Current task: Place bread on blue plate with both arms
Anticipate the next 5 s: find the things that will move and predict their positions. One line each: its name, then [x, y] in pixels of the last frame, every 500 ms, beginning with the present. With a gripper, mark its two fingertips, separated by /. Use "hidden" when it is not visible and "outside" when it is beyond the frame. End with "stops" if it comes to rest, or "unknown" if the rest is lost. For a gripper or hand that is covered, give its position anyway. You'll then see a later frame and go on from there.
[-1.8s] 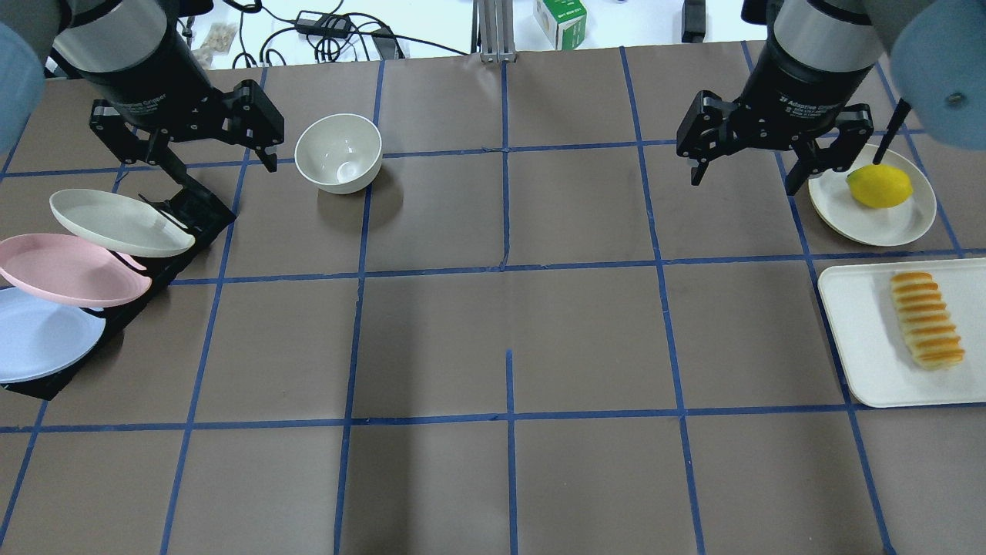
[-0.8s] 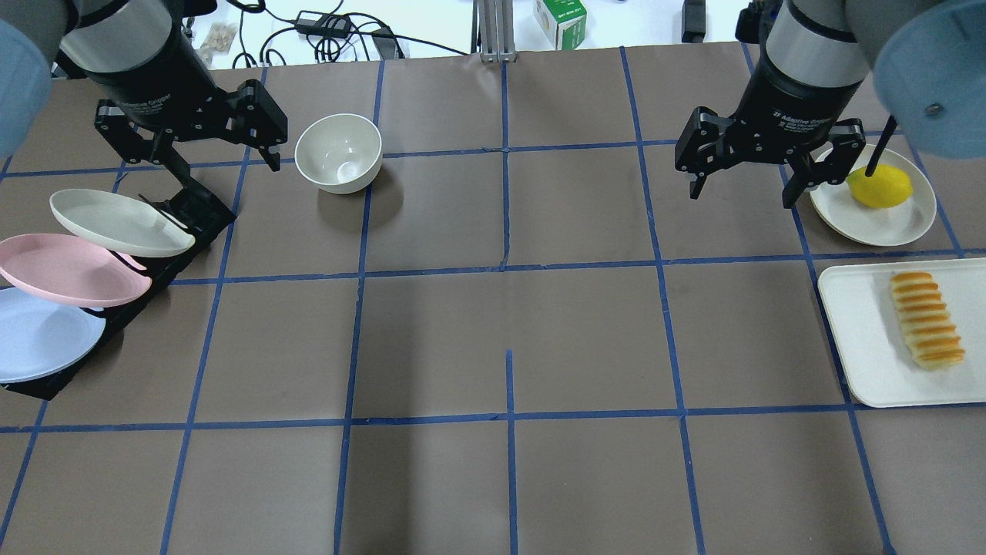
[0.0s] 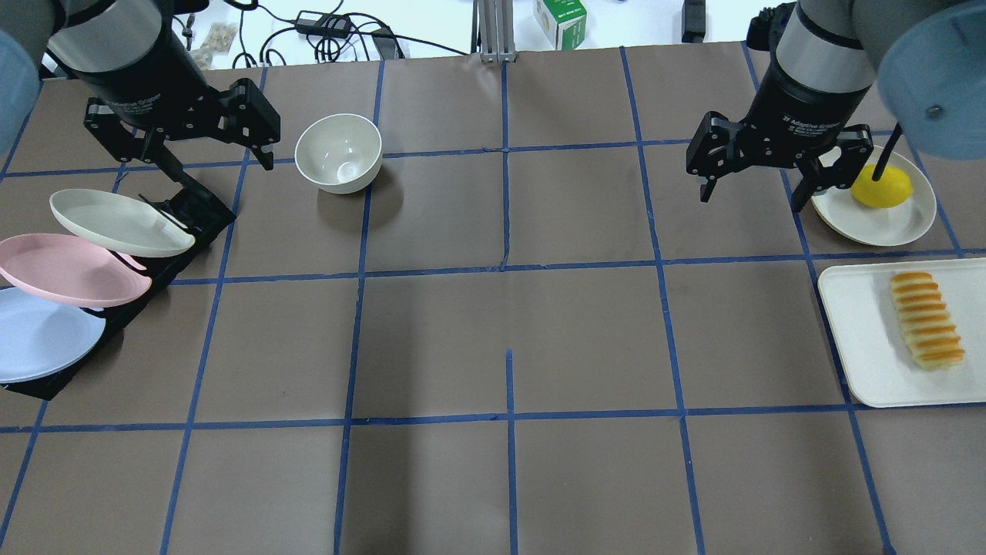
striped bread loaf: [927, 319] [927, 319] [927, 319] [927, 319] [927, 319] [927, 320] [926, 323] [927, 324] [932, 317] [938, 259] [900, 206]
robot's left gripper: [184, 174]/[268, 164] [104, 173]/[190, 162] outside outside outside outside outside outside outside outside outside
robot's right gripper: [706, 197]/[790, 206] [804, 194]/[886, 202] [894, 218]/[970, 230] [916, 253]/[982, 266] [901, 276]/[962, 288] [886, 295]/[945, 308] [896, 308]/[955, 317] [909, 317]/[931, 321] [924, 306]/[936, 307] [939, 249]/[947, 250] [892, 191]/[901, 192]

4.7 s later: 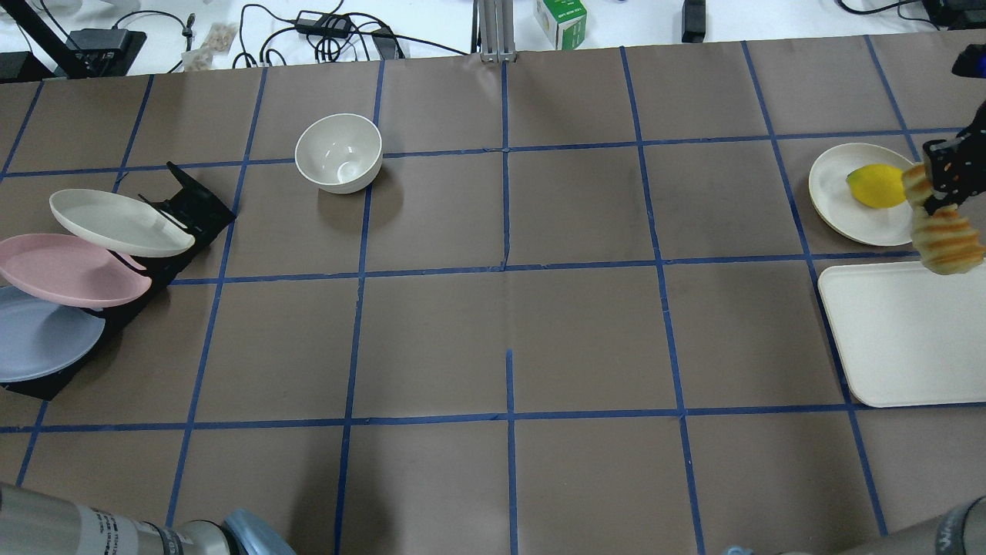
striped bread loaf: [941, 220] [865, 194] [801, 189] [751, 191] [719, 196] [695, 202] [685, 208] [684, 212] [684, 215] [682, 222] [651, 230]
blue plate: [28, 333] [28, 333] [25, 334] [19, 335] [9, 341] [0, 353] [74, 325] [235, 266] [383, 261] [486, 263] [508, 276]
robot's left gripper: outside outside outside outside outside outside outside [197, 245]/[197, 245] [366, 263]/[366, 263] [436, 271]/[436, 271] [452, 285]/[452, 285]
robot's right gripper: [930, 214]/[938, 215] [857, 183]/[865, 184] [792, 179]/[801, 180] [737, 183]/[745, 184] [706, 190]/[714, 191] [690, 193]/[698, 195] [678, 201]/[686, 202] [679, 205]/[687, 207] [680, 208]/[688, 210] [678, 213]/[686, 215] [650, 219]/[658, 221]

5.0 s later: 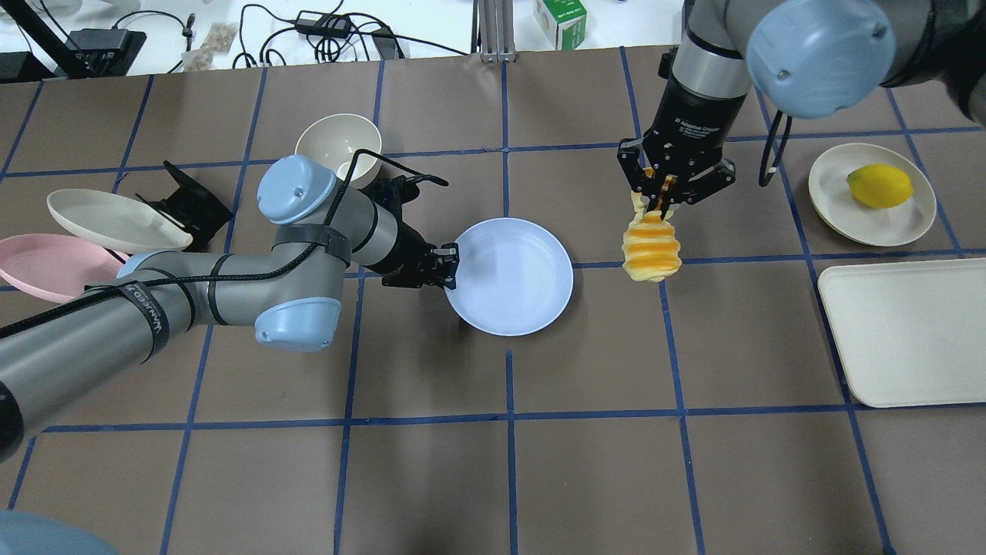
striped bread loaf: [650, 230] [616, 241] [563, 263] [509, 287] [502, 297] [500, 303] [501, 298] stops
robot's left gripper: [452, 285]/[452, 285] [407, 275]/[433, 268] [265, 225]/[329, 217] [200, 186]/[278, 182] [192, 162]/[272, 160] [192, 178]/[273, 172] [190, 177]/[271, 171] [191, 175]/[273, 168] [192, 177]/[273, 171] [190, 190]/[271, 184] [189, 192]/[271, 187]
robot's right gripper: [649, 219]/[657, 221] [611, 227]/[618, 229] [555, 239]/[562, 241] [503, 268]/[510, 269] [497, 290]/[503, 290] [482, 290]/[511, 292] [473, 263]/[530, 269] [556, 207]/[621, 214] [682, 176]/[761, 182] [679, 178]/[764, 188] [673, 177]/[756, 189]

